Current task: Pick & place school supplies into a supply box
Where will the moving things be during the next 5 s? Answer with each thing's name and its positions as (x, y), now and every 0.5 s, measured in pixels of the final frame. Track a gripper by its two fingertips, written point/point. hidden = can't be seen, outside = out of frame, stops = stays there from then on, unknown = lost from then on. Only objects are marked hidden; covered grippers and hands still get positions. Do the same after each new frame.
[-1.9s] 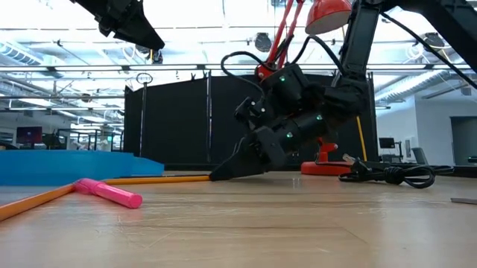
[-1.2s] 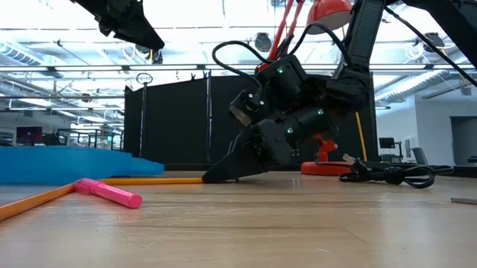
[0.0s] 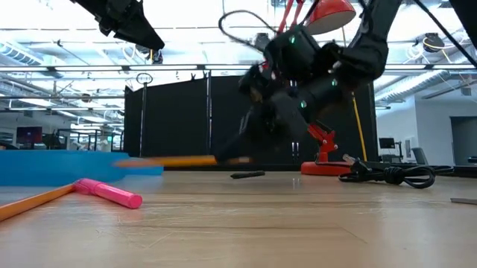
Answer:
yellow-orange pencil: (182, 162) (154, 105) (126, 98) (83, 103) (67, 112) (63, 113) (67, 125) (72, 141) (78, 156) stops
robot's left gripper: (158, 46)/(162, 45) (159, 43)/(163, 42) (159, 43)/(163, 42) (160, 42)/(164, 41) (162, 42)/(164, 40) (166, 35)/(166, 30) (156, 17)/(155, 8) (154, 14)/(153, 6) (154, 14)/(153, 6) (149, 25)/(148, 17) (140, 40)/(139, 33)
robot's right gripper: (209, 143)/(209, 143) (183, 95)/(184, 95) (152, 89)/(153, 90) (114, 94)/(114, 94) (99, 104)/(100, 104) (101, 104)/(101, 105) (97, 97)/(98, 98) (96, 98)/(97, 99) (94, 95)/(98, 99) (100, 111)/(105, 116) (95, 99)/(99, 102)

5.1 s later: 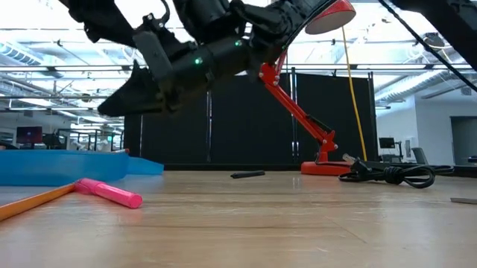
robot's left gripper: (137, 46)/(136, 39) (132, 74)/(133, 69) (144, 119)/(145, 118) (140, 141)/(140, 142) (129, 144)/(129, 144) (146, 137)/(147, 138) (184, 117)/(187, 115) (213, 126)/(220, 125) (227, 137)/(235, 134) (227, 144)/(236, 142) (224, 147)/(242, 142)
robot's right gripper: (100, 98)/(104, 100) (155, 102)/(158, 104) (169, 81)/(171, 83) (169, 82)/(171, 84) (169, 82)/(171, 84) (174, 89)/(177, 91) (175, 64)/(178, 65) (261, 28)/(262, 33) (288, 28)/(288, 33) stops

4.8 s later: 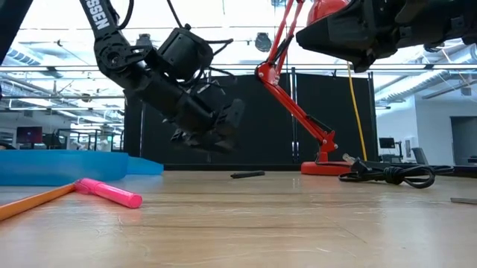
black pen: (247, 174) (247, 174) (247, 174) (247, 174) (250, 174) (255, 174) (259, 175) (262, 175) (269, 170) (258, 165) (213, 116)
robot's left gripper: (227, 146)/(240, 143) (229, 155)/(248, 152) (230, 166)/(248, 167) (231, 179)/(250, 181) (234, 183)/(243, 184) (239, 184)/(242, 184) (244, 178)/(246, 179) (246, 174)/(248, 174) (250, 161)/(252, 161) (235, 152)/(236, 152) (185, 105)/(184, 104)
robot's right gripper: (287, 27)/(287, 31) (287, 28)/(287, 32) (287, 29)/(287, 33) (287, 31)/(287, 35) (287, 31)/(287, 34) (287, 31)/(287, 34) (287, 34)/(288, 38) (288, 38)/(288, 41) stops

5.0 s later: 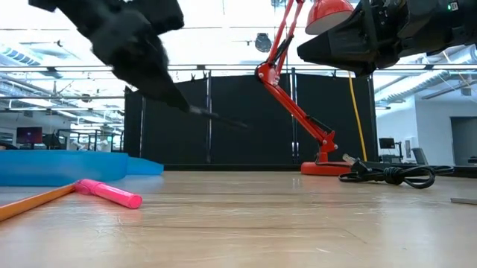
black pen: (213, 116) (132, 112) (73, 117) (46, 141) hidden hidden hidden hidden hidden hidden hidden
robot's left gripper: (185, 105)/(184, 104) (111, 92)/(109, 92) (49, 98)/(47, 97) (26, 125)/(23, 125) (33, 139)/(23, 140) (64, 118)/(60, 118) (115, 44)/(115, 41) (116, 22)/(114, 19) (117, 19)/(115, 17) (122, 20)/(122, 18) (120, 25)/(118, 21)
robot's right gripper: (288, 40)/(288, 43) (288, 41)/(288, 44) (288, 42)/(288, 45) (288, 43)/(289, 46) (289, 45)/(289, 49) (277, 51)/(277, 55) (251, 36)/(251, 42) (166, 75)/(170, 80) (124, 111)/(131, 115) (105, 147)/(136, 156) (102, 184)/(135, 185)

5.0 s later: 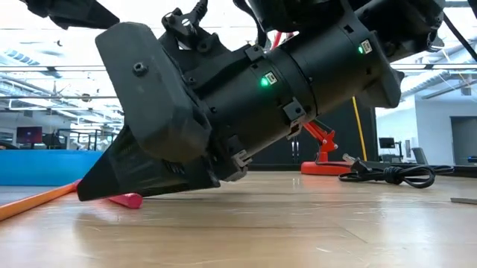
pink highlighter: (108, 193) (115, 191) (118, 189) (120, 189) (122, 188) (121, 175) (115, 142) (103, 111) (99, 91) (102, 91) (106, 99)
orange pencil: (31, 203) (28, 203) (23, 203) stops
robot's left gripper: (120, 25)/(118, 21) (115, 26)/(113, 21) (116, 25)/(114, 20) (116, 26)/(114, 21) (115, 27)/(112, 22) (114, 27)/(112, 22) (114, 27)/(112, 22) (114, 27)/(112, 22) (115, 26)/(113, 21) (118, 11)/(116, 5) outside
robot's right gripper: (102, 184)/(135, 185) (139, 197)/(157, 195) (161, 208)/(173, 207) (159, 211)/(169, 208) (159, 211)/(162, 210) (144, 172)/(146, 172) (136, 110)/(138, 110) (119, 91)/(121, 91) (109, 75)/(111, 76) (111, 76)/(113, 78) (114, 85)/(116, 86)

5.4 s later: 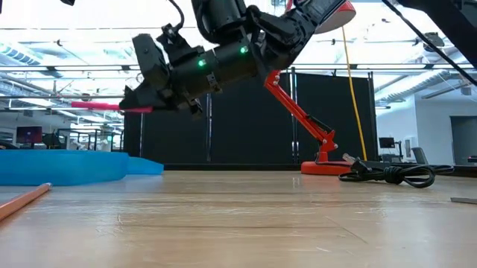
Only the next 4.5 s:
pink highlighter: (112, 107) (78, 121) (65, 137) (57, 146) hidden hidden hidden hidden hidden hidden
orange pencil: (21, 203) (21, 203) (21, 203) (21, 203) (21, 203) (21, 203) (24, 203) (37, 205) (51, 206) (62, 208)
robot's right gripper: (122, 94)/(123, 95) (89, 109)/(91, 110) (66, 126)/(69, 128) (66, 128)/(71, 130) (49, 125)/(49, 125) (61, 100)/(61, 100) (58, 112)/(62, 112) (16, 122)/(60, 125) (9, 165)/(60, 166) (64, 200)/(101, 192)

